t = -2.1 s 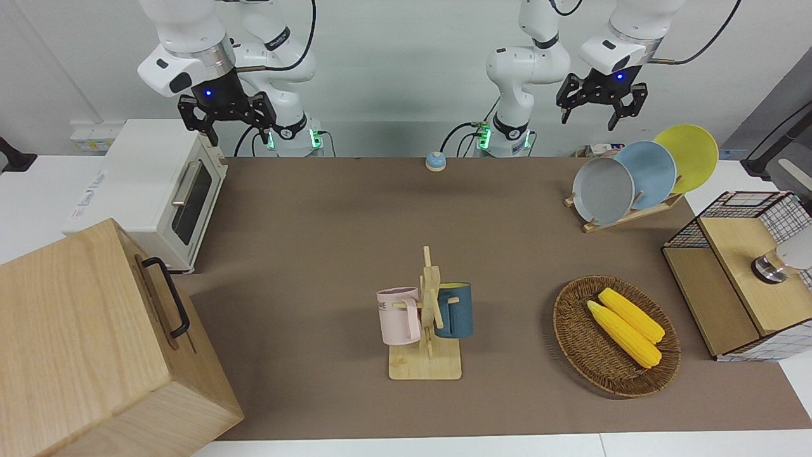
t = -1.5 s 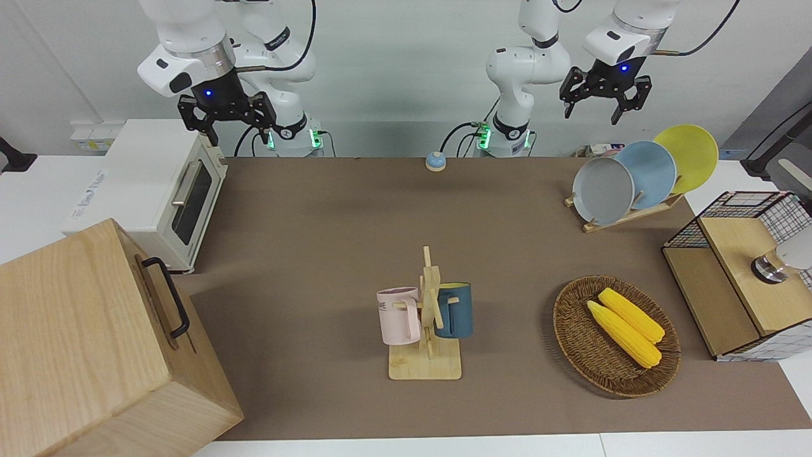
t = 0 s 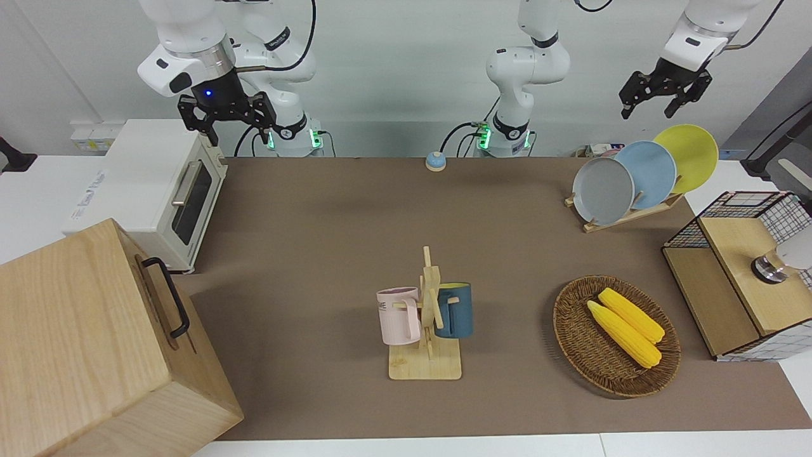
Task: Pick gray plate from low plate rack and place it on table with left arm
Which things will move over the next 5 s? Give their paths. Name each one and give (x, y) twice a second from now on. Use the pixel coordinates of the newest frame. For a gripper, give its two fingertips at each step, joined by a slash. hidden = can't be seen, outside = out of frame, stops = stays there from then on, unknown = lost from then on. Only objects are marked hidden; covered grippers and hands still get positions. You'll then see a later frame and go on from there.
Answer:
gray plate: (603, 190) (603, 190) (603, 190) (603, 190) (603, 190) (603, 190) (603, 189) (606, 184) (613, 172) (600, 160) (583, 148)
robot's left gripper: (626, 117)/(666, 116) (626, 141)/(662, 139) (612, 157)/(646, 154) (602, 173)/(634, 170) (597, 177)/(628, 175) (601, 179)/(620, 178) (610, 179)/(613, 179) (613, 174)/(617, 174) (623, 159)/(627, 159) (627, 137)/(631, 137) (604, 129)/(607, 129)

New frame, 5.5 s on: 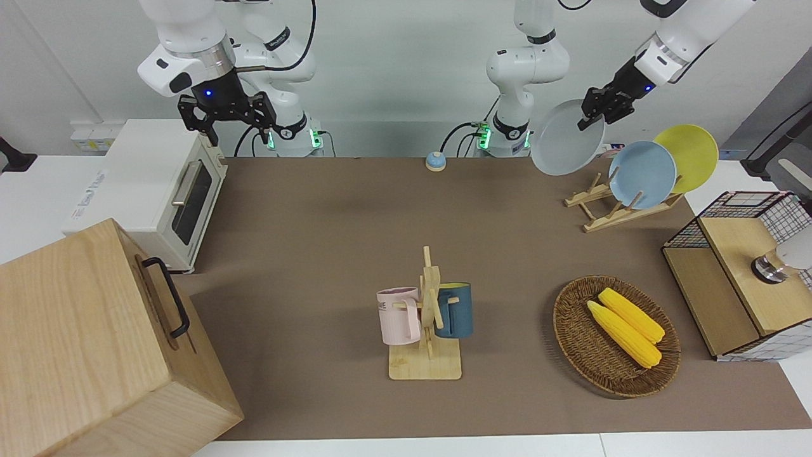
gray plate: (567, 137) (542, 151) (531, 167) (525, 185) (521, 196) (520, 197) (521, 203) stops
robot's left gripper: (578, 128)/(581, 129) (554, 143)/(557, 144) (543, 162)/(545, 163) (537, 179)/(539, 180) (534, 191)/(536, 193) (532, 192)/(537, 195) (530, 187)/(550, 199) (545, 188)/(568, 200) (576, 167)/(605, 178) (597, 140)/(632, 147) (585, 137)/(625, 139)

